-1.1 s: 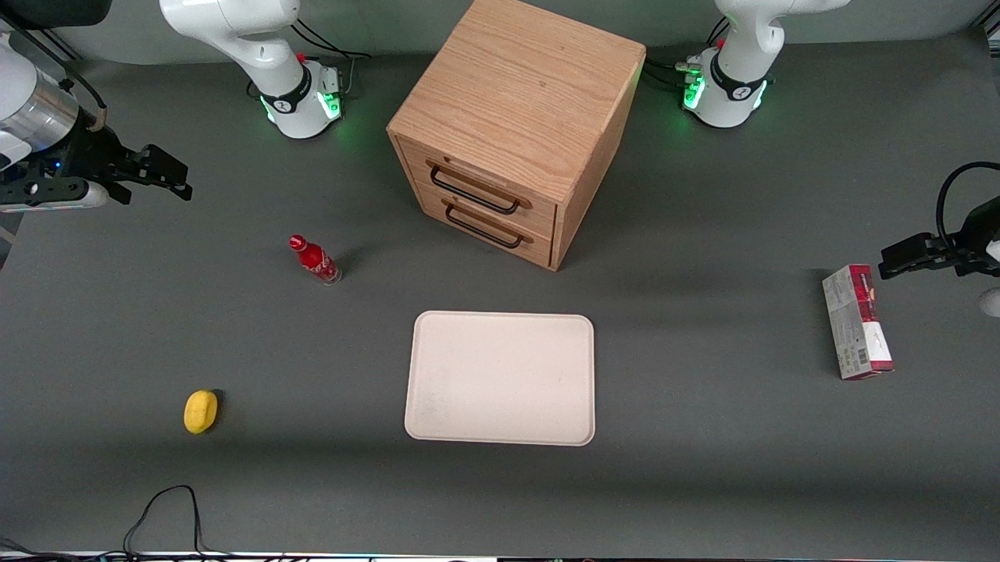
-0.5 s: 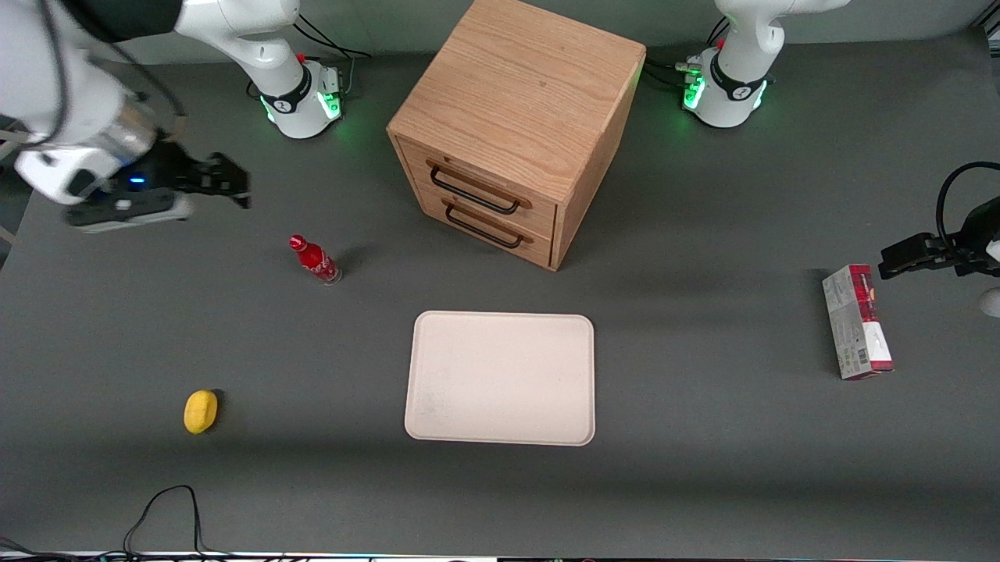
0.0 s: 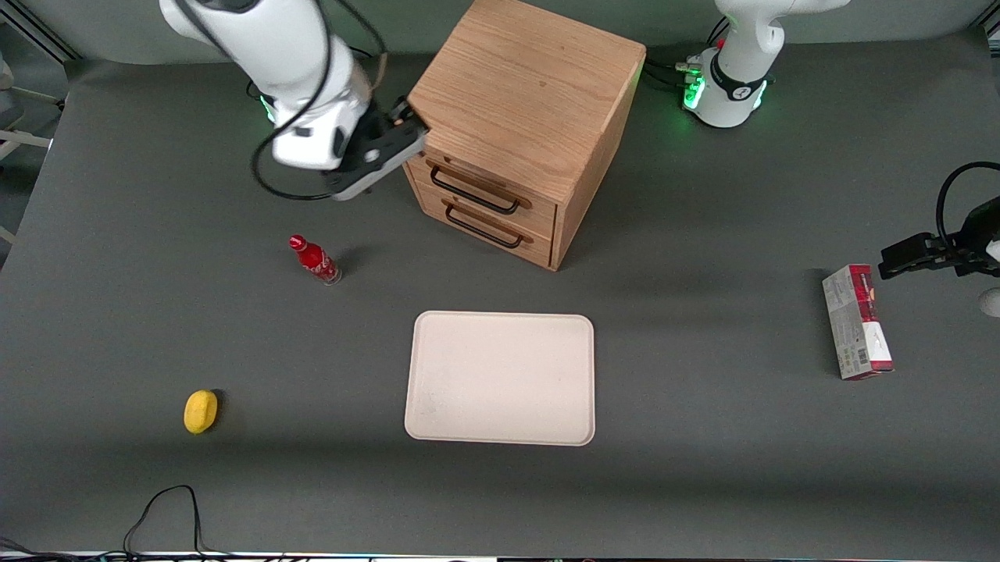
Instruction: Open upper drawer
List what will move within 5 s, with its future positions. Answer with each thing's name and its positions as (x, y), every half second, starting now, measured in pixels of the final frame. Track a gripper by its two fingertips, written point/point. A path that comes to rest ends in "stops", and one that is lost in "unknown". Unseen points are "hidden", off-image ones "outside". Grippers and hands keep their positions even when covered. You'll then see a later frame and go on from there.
wooden upper drawer with black handle: (506, 133) (506, 133) (506, 133) (506, 133) (504, 137) (483, 174) (454, 224) (446, 238) (442, 245) stops
gripper: (366, 188)/(416, 155) (417, 206)/(446, 160) (444, 222)/(467, 177) (449, 232)/(471, 189) (449, 244)/(471, 201) (423, 288)/(443, 242) (387, 343)/(410, 297) (367, 368)/(394, 321) (267, 362)/(312, 313) (164, 284)/(223, 261) (133, 205)/(191, 193)

